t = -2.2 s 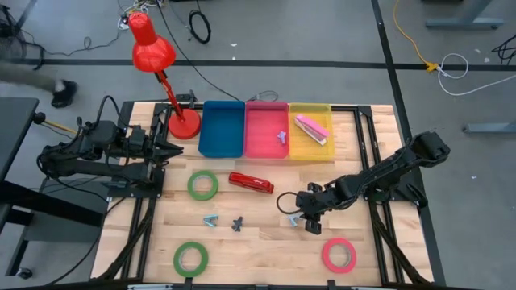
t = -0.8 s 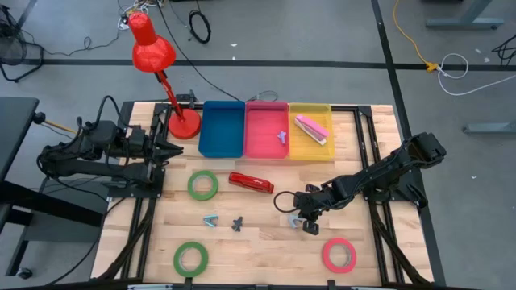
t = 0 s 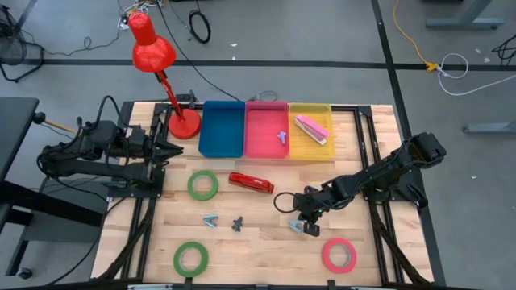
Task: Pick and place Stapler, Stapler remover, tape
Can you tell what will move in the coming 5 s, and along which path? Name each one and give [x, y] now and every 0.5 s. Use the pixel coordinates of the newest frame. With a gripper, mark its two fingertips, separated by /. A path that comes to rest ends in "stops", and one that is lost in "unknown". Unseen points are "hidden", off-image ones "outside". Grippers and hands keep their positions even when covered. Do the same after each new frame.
pale blue staple remover: [296, 225] [293, 221] [285, 195] [278, 171] [277, 155] [277, 126] [276, 118] [272, 116] [273, 115] [274, 117] [275, 120]
robot's right gripper: [299, 219]/[299, 219] [296, 214]/[296, 214] [289, 189]/[289, 189] [283, 165]/[283, 165] [282, 150]/[282, 150] [284, 120]/[284, 120] [284, 115]/[284, 115] [277, 112]/[277, 112] [278, 110]/[278, 110] [279, 112]/[279, 112] [278, 118]/[278, 118]

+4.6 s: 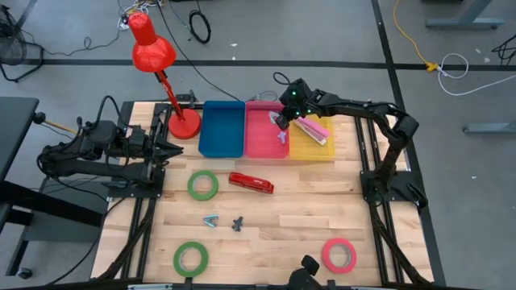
robot's right gripper: [279, 114]/[279, 114] [279, 117]/[279, 117] [278, 118]/[280, 115] [287, 112]/[291, 107] [301, 114]/[304, 109] [293, 134]/[295, 128] [297, 166]/[297, 159] [309, 189]/[307, 182] [321, 215]/[317, 208] [334, 231]/[328, 225] [337, 235]/[329, 226]

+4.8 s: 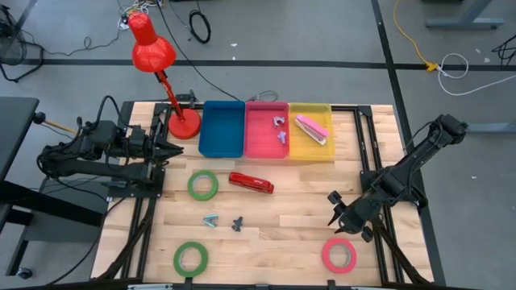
robot's right gripper: [335, 233]/[329, 226] [339, 236]/[330, 225] [340, 235]/[330, 225] [344, 240]/[334, 230] [343, 244]/[333, 235] [342, 247]/[332, 237] [339, 250]/[331, 239] [339, 251]/[331, 240] [335, 250]/[328, 239] [334, 249]/[327, 238] [333, 247]/[330, 243]

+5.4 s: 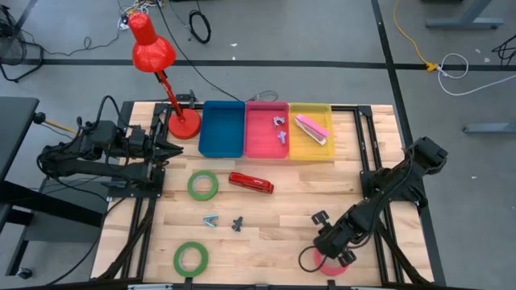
pink tape roll: [331, 258] [322, 232] [312, 206] [303, 181] [300, 158] [289, 145] [277, 133] [270, 130] [265, 128] stops
robot's left gripper: [183, 150]/[183, 152] [183, 150]/[183, 152] [183, 150]/[183, 152] [183, 150]/[183, 152] [183, 150]/[183, 152] [182, 147]/[181, 149] [180, 139]/[180, 142] [205, 136]/[205, 141] [221, 127]/[220, 145] [240, 128]/[236, 146] [253, 125]/[249, 143]
robot's right gripper: [324, 247]/[322, 243] [307, 231]/[304, 227] [300, 206]/[298, 201] [303, 168]/[302, 163] [301, 145]/[301, 140] [298, 128]/[299, 123] [281, 121]/[282, 116] [268, 115]/[270, 111] [268, 115]/[269, 110] [268, 114]/[269, 109] [264, 114]/[265, 109]

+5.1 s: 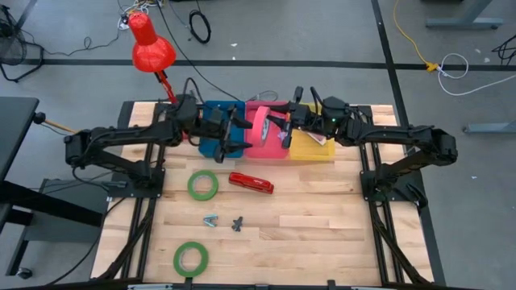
pink tape roll: [261, 126] [261, 126] [260, 126] [260, 126] [258, 123] [255, 119] [251, 115] [248, 114] [246, 114] [239, 113] [231, 111]
robot's left gripper: [256, 127]/[251, 145] [262, 131]/[257, 147] [260, 138]/[257, 146] [260, 139]/[258, 145] [260, 139]/[258, 145] [258, 132]/[256, 138] [254, 127]/[254, 133] [251, 124]/[251, 130] [249, 125]/[250, 130] [242, 123]/[243, 127] [234, 121]/[236, 126]
robot's right gripper: [264, 113]/[265, 108] [264, 112]/[265, 107] [264, 112]/[265, 107] [264, 113]/[265, 107] [263, 116]/[267, 103] [270, 121]/[274, 106] [273, 129]/[275, 118] [280, 125]/[280, 124] [290, 133]/[290, 133] [313, 137]/[313, 137] [327, 137]/[327, 137]

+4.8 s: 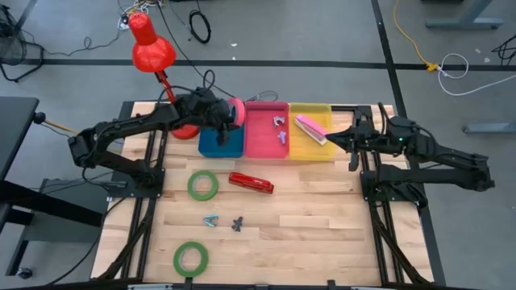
pink tape roll: [235, 112] [225, 110] [219, 111] [219, 115] [220, 118] [220, 122] stops
robot's left gripper: [238, 122]/[239, 127] [229, 120]/[231, 124] [225, 118]/[228, 122] [226, 119]/[228, 122] [226, 123]/[229, 125] [225, 119]/[230, 124] [227, 114]/[232, 120] [234, 123]/[238, 132] [234, 141]/[236, 151] [225, 164]/[223, 175] [208, 178]/[206, 189]

